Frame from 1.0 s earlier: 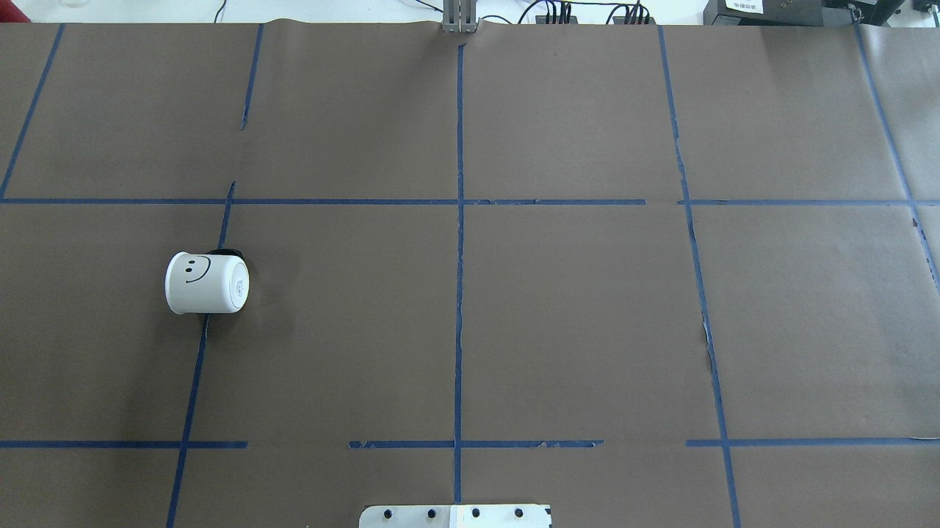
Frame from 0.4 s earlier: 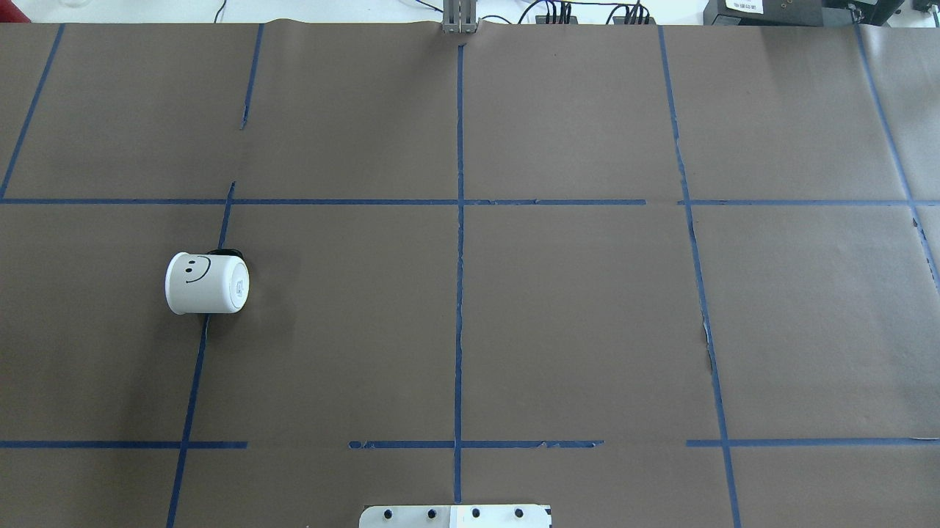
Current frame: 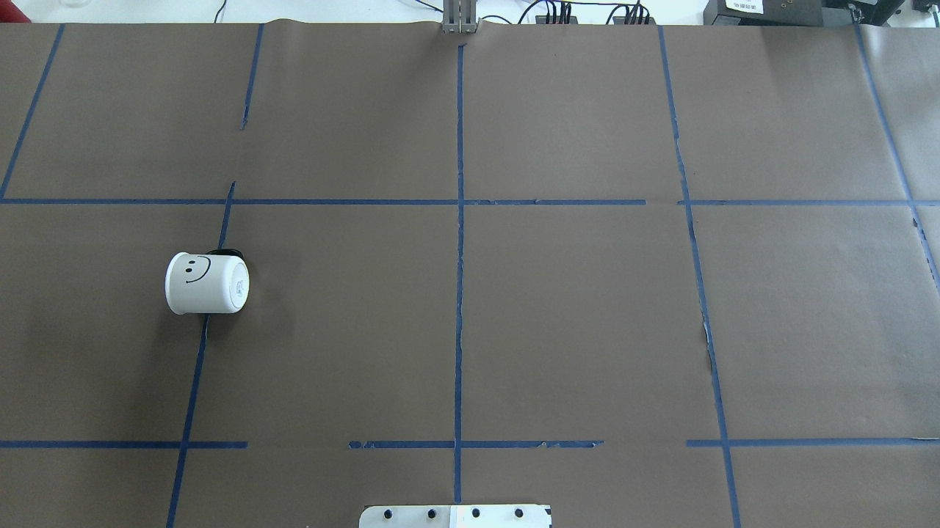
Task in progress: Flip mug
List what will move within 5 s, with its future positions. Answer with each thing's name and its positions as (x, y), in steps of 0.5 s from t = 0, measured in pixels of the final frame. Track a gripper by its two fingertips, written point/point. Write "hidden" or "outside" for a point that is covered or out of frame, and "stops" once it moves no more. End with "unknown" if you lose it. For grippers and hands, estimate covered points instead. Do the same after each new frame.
white smiley mug: (207, 282) (207, 282) (207, 282) (207, 282) (207, 282) (207, 282) (211, 281) (225, 277) (257, 271) (304, 264) (363, 272)
robot's left gripper: outside outside/(26, 226) (65, 248)/(101, 248) (112, 269)/(141, 261) (143, 268)/(165, 257) (169, 277)/(191, 268) (200, 280)/(213, 276) (241, 269)/(242, 269) (269, 261)/(270, 260) (319, 246)/(321, 245) (386, 255)/(389, 253)

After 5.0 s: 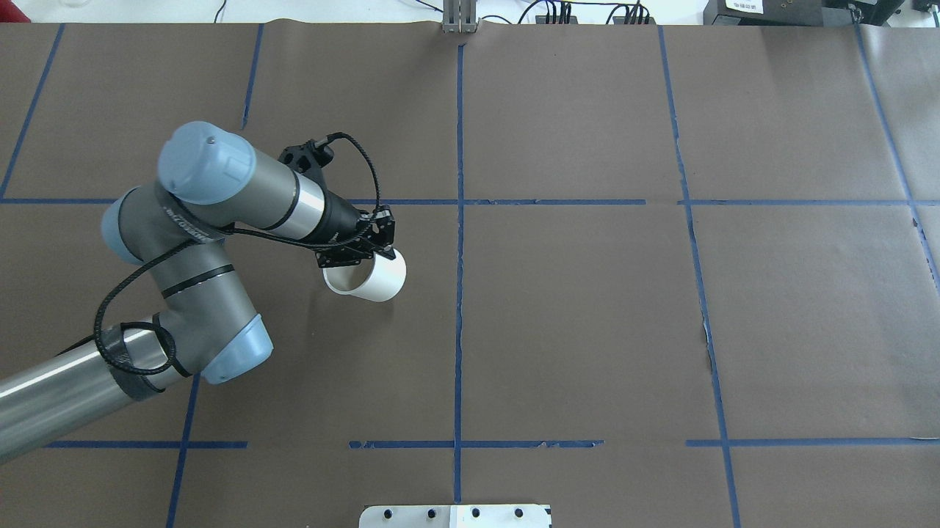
white smiley mug: (366, 273) (406, 284) (443, 322) (451, 325) stops
robot's left gripper: (389, 255)/(391, 254) (432, 268)/(435, 267) (462, 313)/(465, 312) (468, 316)/(473, 314) (439, 307)/(483, 291) (362, 249)/(427, 239) (179, 202)/(235, 211) outside outside outside outside

